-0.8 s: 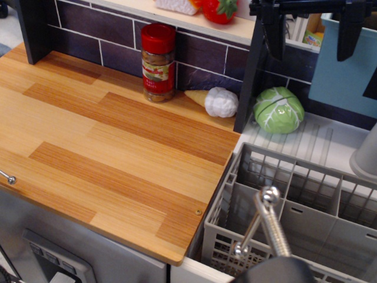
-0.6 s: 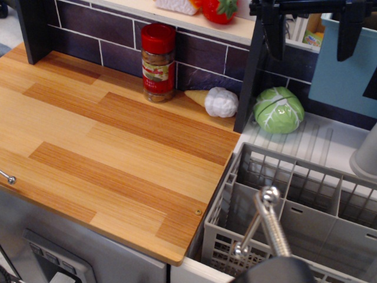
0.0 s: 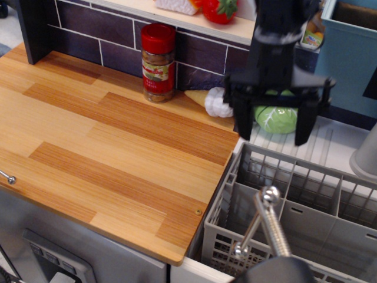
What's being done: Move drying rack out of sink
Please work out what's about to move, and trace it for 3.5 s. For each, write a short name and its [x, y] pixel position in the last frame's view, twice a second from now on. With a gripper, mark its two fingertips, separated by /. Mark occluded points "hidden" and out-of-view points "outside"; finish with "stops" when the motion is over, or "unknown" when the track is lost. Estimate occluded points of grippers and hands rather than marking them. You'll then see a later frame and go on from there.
gray plastic drying rack: [326, 241] [326, 241] [326, 241] [325, 240] [320, 238] [329, 183] [254, 138] [147, 111]
black robot gripper: [245, 140]/[300, 145] [254, 178]/[304, 183] [260, 192]/[301, 198] [270, 197]/[294, 201] [273, 195]/[286, 198] [280, 123]/[296, 126] [207, 74]/[223, 78] [112, 49]/[127, 53]

